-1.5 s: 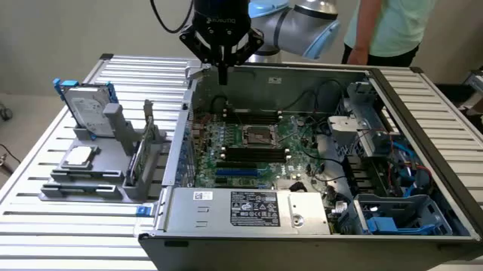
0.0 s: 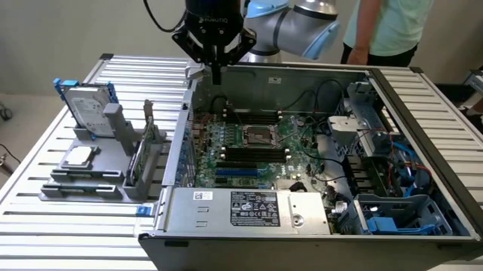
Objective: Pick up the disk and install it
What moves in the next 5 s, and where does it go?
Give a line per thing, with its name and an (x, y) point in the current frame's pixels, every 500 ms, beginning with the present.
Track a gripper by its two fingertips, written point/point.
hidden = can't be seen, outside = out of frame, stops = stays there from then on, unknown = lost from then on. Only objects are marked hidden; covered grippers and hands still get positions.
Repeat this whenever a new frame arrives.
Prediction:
gripper: (218, 86)/(217, 86) (205, 85)/(205, 85) (192, 84)/(192, 84) (180, 83)/(180, 83) (168, 82)/(168, 82) (156, 81)/(156, 81) (145, 82)/(145, 82) (134, 82)/(134, 82) (124, 81)/(124, 81) (114, 80)/(114, 80) (105, 79)/(104, 79)

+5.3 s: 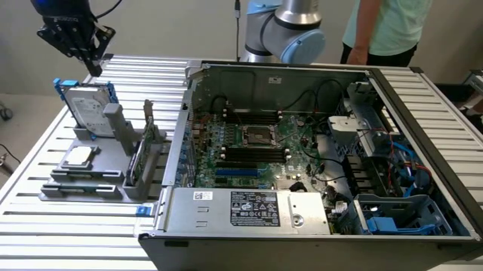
gripper: (99, 78)/(99, 78) (90, 77)/(90, 77) (81, 75)/(80, 75) (73, 74)/(72, 74) stops

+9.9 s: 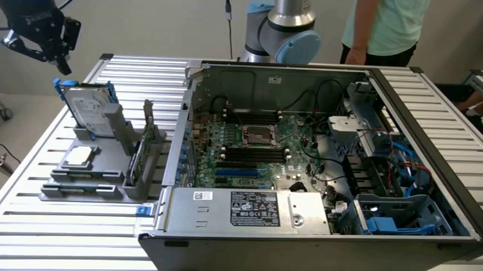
gripper: (69, 76)/(68, 77) (69, 77)/(68, 77) (69, 77)/(68, 77) (68, 77)/(68, 77) (68, 77)/(68, 78) (69, 78)/(68, 78) (69, 78)/(69, 78) (69, 78)/(69, 78) (70, 78)/(68, 80) (72, 75)/(67, 84) (75, 76)/(66, 89)

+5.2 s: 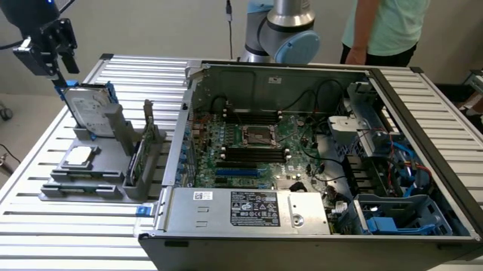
gripper: (76, 76)/(66, 91) (78, 80)/(67, 94) (80, 83)/(69, 98) (82, 87)/(71, 101) (83, 90)/(73, 104) (85, 93)/(75, 108) (86, 96)/(76, 110) stops

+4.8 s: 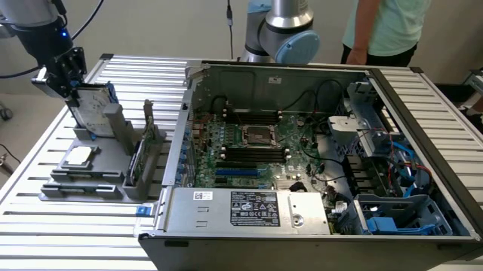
hard disk in blue caddy: (91, 109) (92, 109) (92, 108) (92, 108) (92, 108) (92, 108) (92, 108) (92, 108) (92, 107) (91, 105) (89, 99)
gripper: (85, 99)/(78, 109) (84, 101)/(79, 108) (84, 101)/(79, 108) (84, 101)/(79, 108) (84, 101)/(79, 108) (84, 101)/(79, 108) (84, 101)/(79, 108) (84, 101)/(79, 108) (83, 100)/(79, 107) (82, 98)/(78, 105) (80, 93)/(75, 100)

